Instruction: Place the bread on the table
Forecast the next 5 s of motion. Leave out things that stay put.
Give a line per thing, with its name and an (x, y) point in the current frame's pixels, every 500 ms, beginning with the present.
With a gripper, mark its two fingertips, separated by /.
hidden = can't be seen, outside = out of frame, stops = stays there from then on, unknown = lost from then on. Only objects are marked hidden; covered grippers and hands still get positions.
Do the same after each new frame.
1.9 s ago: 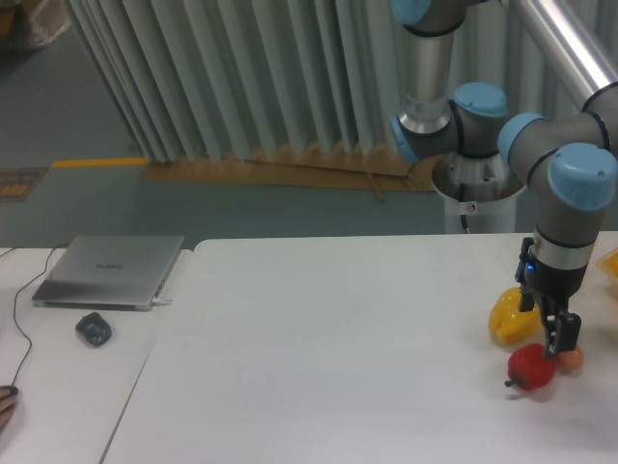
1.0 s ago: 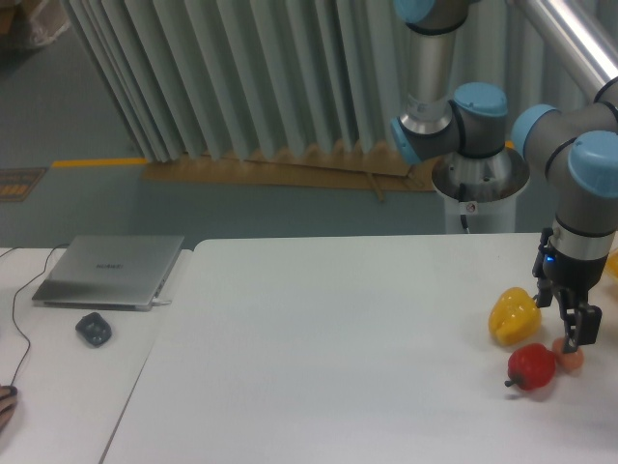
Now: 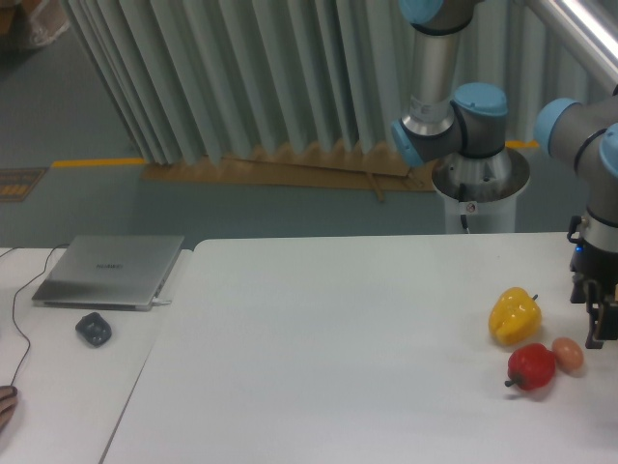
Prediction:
gripper: (597, 349)/(582, 305) (611, 348)/(600, 306) outside/(611, 306) outside outside outside outside outside outside outside outside

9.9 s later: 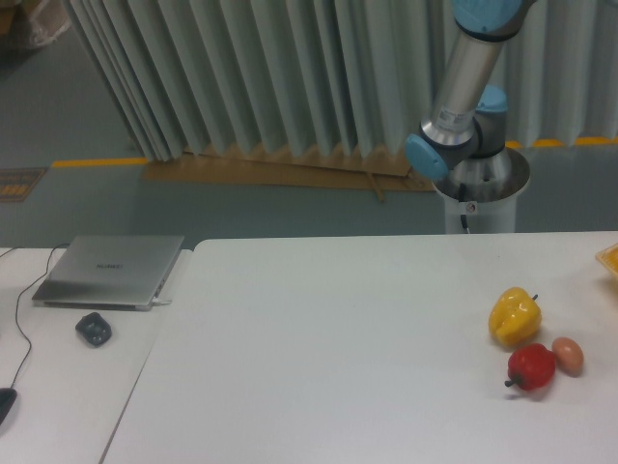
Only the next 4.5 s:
golden-brown bread: hidden hidden hidden (612, 316) (614, 342) (615, 365) (611, 378) stops

